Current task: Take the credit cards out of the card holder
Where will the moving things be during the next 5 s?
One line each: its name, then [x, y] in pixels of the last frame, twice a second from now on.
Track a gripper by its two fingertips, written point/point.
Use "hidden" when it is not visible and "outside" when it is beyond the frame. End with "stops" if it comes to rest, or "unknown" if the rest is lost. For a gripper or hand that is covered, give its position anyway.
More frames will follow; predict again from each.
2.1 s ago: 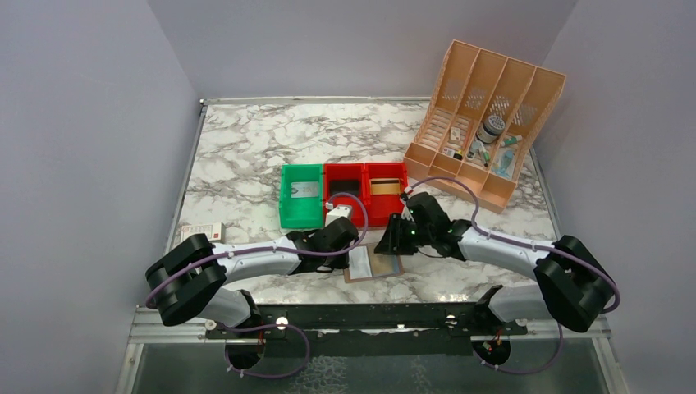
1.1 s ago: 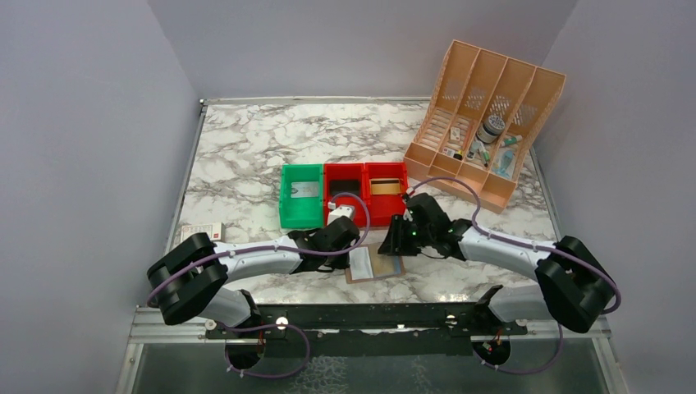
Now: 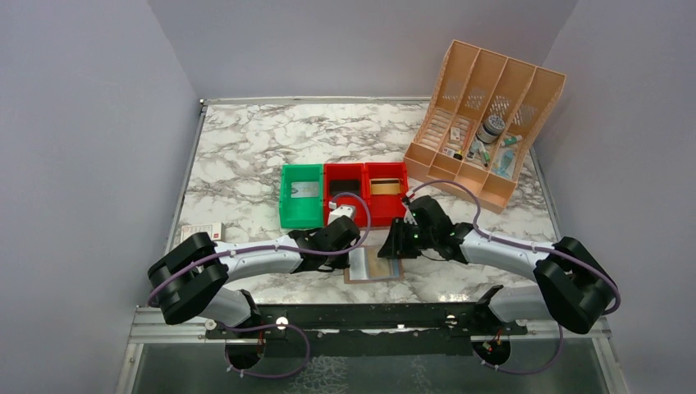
gold credit card with black stripe: [380, 262] [378, 262] [374, 263] [369, 264] stops
robot's left gripper: [345, 259]/[348, 260] [346, 259]/[348, 260] [346, 259]/[348, 260] [346, 259]/[349, 259] [347, 260]/[350, 260] [341, 255]/[350, 256] [356, 254]/[365, 256] [355, 267]/[361, 268] [352, 268]/[356, 269] stops
robot's right gripper: [378, 254]/[386, 256] [375, 254]/[382, 255] [372, 253]/[379, 255] [366, 255]/[372, 257] [360, 256]/[366, 258] [365, 255]/[372, 257] [366, 257]/[372, 259] stops

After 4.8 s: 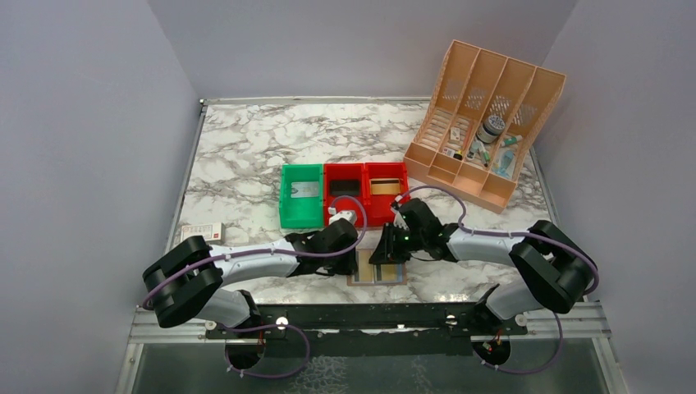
robot's right gripper: [371, 260]/[375, 260] [371, 259]/[374, 260] [368, 261]/[370, 262] [370, 262]/[374, 262] [372, 261]/[377, 262] [374, 261]/[379, 262] [375, 261]/[381, 262] [374, 263]/[377, 264] [375, 263]/[375, 263] [381, 263]/[382, 263] [388, 263]/[389, 264]

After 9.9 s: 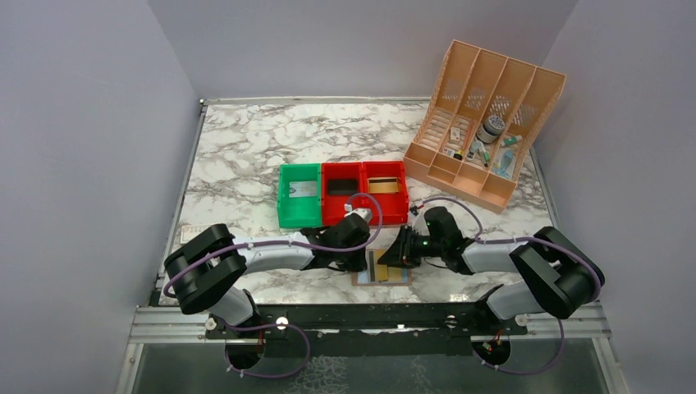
gold credit card with black stripe: [381, 264] [385, 263] [387, 256] [386, 256] [391, 214] [391, 186] [384, 183] stops
robot's left gripper: [365, 266]/[366, 266] [365, 266]/[365, 266] [357, 263]/[361, 264] [340, 254]/[351, 256] [306, 222]/[331, 223] [276, 217]/[308, 217] [265, 210]/[299, 209] stops
robot's right gripper: [378, 261]/[381, 263] [384, 259]/[385, 259] [387, 255]/[388, 255] [386, 253]/[387, 253] [393, 217]/[394, 217] [394, 184]/[396, 184] [393, 183]/[394, 182] [386, 179]/[386, 177] [380, 179]/[381, 177] [382, 181]/[383, 175] [382, 185]/[383, 175]

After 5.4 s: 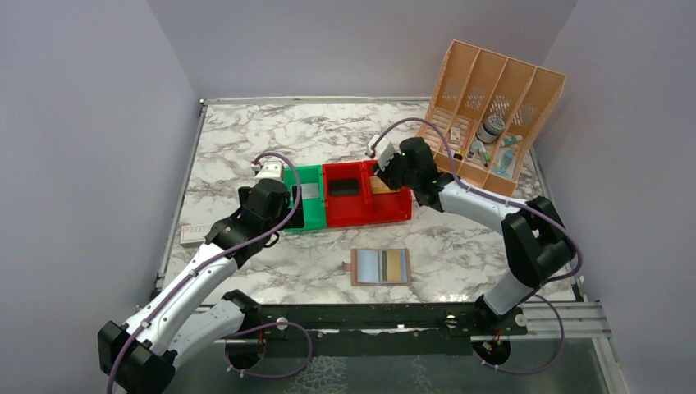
robot's right gripper: [378, 175]/[383, 168] [383, 192]/[385, 192] [382, 192]/[384, 191] [383, 190]/[385, 189] [382, 185]/[384, 185] [382, 189]/[385, 189] [382, 195]/[385, 195] [382, 190]/[385, 190] [377, 172]/[388, 172] [390, 178]/[421, 181] [403, 206]/[428, 207]

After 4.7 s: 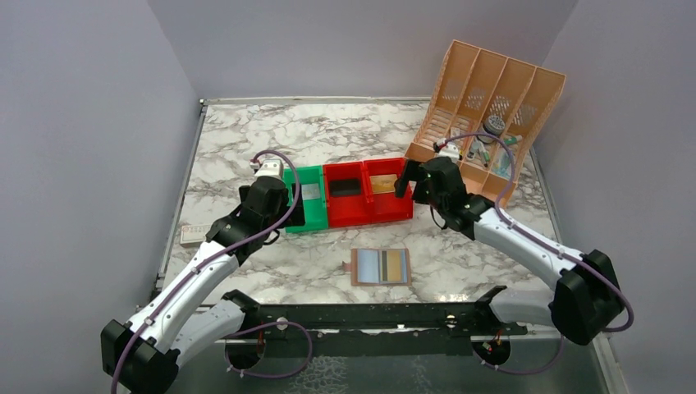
robot's left gripper: [266, 210]/[299, 208] [285, 201]/[315, 199] [357, 224]/[375, 228] [364, 255]/[377, 259] [375, 262]/[385, 264] [378, 267]/[380, 267] [374, 267]/[374, 267] [371, 265]/[378, 265] [371, 265]/[378, 265] [371, 265]/[379, 265] [377, 267]/[379, 267]
robot's right gripper: [397, 183]/[426, 188] [398, 211]/[421, 210] [392, 239]/[405, 237] [394, 263]/[401, 262] [394, 262]/[400, 262] [392, 261]/[398, 261] [393, 260]/[398, 260] [394, 262]/[399, 262] [389, 256]/[394, 255] stops

